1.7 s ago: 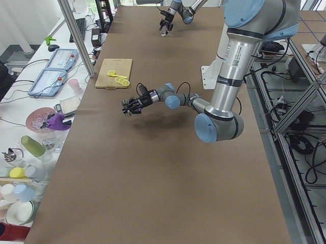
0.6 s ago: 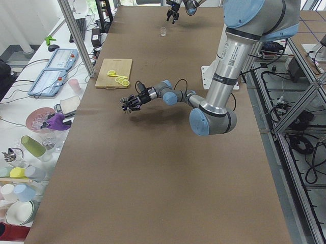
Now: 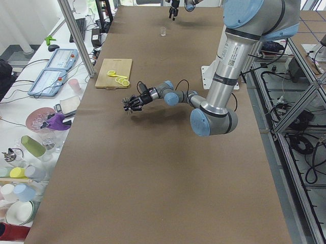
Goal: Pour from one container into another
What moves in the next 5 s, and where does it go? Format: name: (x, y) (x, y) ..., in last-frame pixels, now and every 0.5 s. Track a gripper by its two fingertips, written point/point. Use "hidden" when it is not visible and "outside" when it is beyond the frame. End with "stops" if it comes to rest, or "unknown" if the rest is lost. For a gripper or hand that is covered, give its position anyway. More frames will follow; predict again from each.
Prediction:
steel jigger measuring cup: (127, 106) (132, 106) (138, 107) (142, 107) (144, 109) stops
robot's left gripper: (125, 110)/(124, 108) (130, 109)/(129, 107) (135, 110)/(134, 108) (140, 111)/(140, 109) (142, 111)/(141, 109) (143, 113)/(141, 107) (145, 112)/(142, 103) (145, 110)/(142, 100) (145, 106)/(143, 97) (145, 99)/(144, 91) (145, 92)/(146, 85)
robot's right gripper: (174, 21)/(170, 19) (172, 20)/(170, 17) (171, 18)/(171, 15) (173, 14)/(172, 11) (176, 5)/(176, 1) (178, 3)/outside (177, 3)/outside (175, 3)/outside stops

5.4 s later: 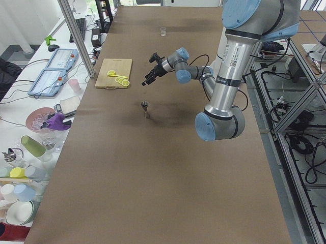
robot's left gripper: (143, 85)/(146, 79) (140, 80)/(147, 74) (136, 80)/(144, 74) (123, 85)/(133, 78) (116, 106)/(127, 96) (128, 132)/(136, 118) (144, 165)/(150, 148) (161, 189)/(165, 170) (163, 193)/(166, 173) (155, 186)/(158, 166) (154, 181)/(156, 162)

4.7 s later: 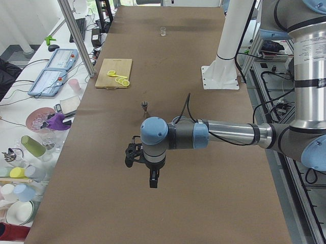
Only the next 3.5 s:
robot's left gripper: (155, 184)/(157, 165) (153, 179)/(155, 159) (152, 175)/(154, 156) stops

